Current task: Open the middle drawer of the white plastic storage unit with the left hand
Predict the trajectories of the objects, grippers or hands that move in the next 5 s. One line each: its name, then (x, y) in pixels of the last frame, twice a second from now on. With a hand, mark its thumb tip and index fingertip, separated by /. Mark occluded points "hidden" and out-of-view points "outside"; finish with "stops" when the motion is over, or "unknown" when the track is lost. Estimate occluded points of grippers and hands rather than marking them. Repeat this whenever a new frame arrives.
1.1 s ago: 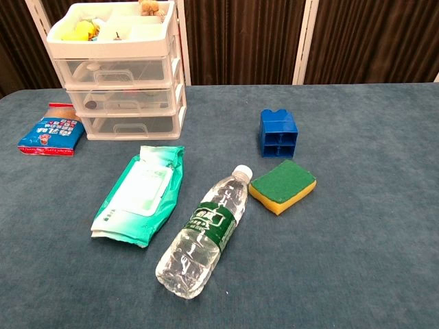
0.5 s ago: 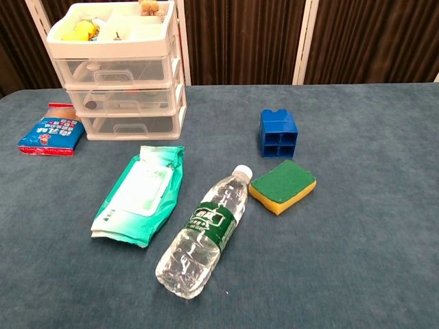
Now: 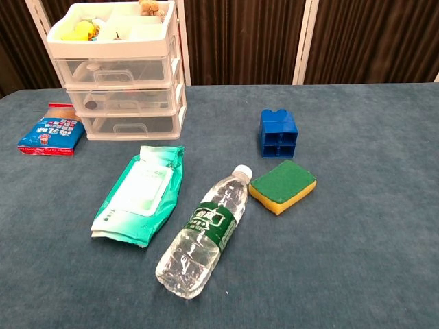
translucent middle drawer: (125, 95) (125, 95) (125, 95) (125, 95) (125, 95) (126, 94) (126, 97) (126, 100) (125, 104) stops
left robot hand: outside (51, 88)/(40, 109) (105, 104)/(102, 119) (124, 109)/(124, 123) (138, 112)/(139, 125) (140, 111)/(142, 125) (143, 113)/(144, 127) (146, 116)/(145, 131) (144, 125)/(138, 139) (129, 112)/(113, 133) (115, 95)/(95, 108)

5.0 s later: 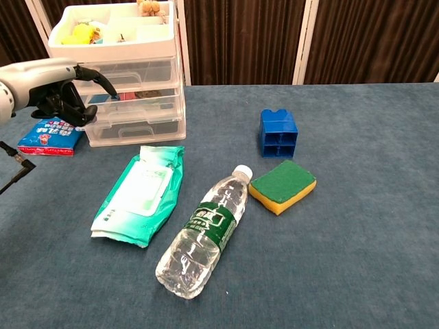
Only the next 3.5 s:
translucent middle drawer: (125, 105) (125, 105) (124, 106) (121, 111) (121, 116) (123, 123) (121, 128) (121, 129)
left robot hand: (115, 95)/(95, 108) (104, 97)/(89, 107) (97, 106)/(82, 113) (88, 116)/(72, 119) (88, 122)/(71, 123) (89, 132)/(72, 130) (85, 121)/(69, 136) (87, 95)/(73, 139)

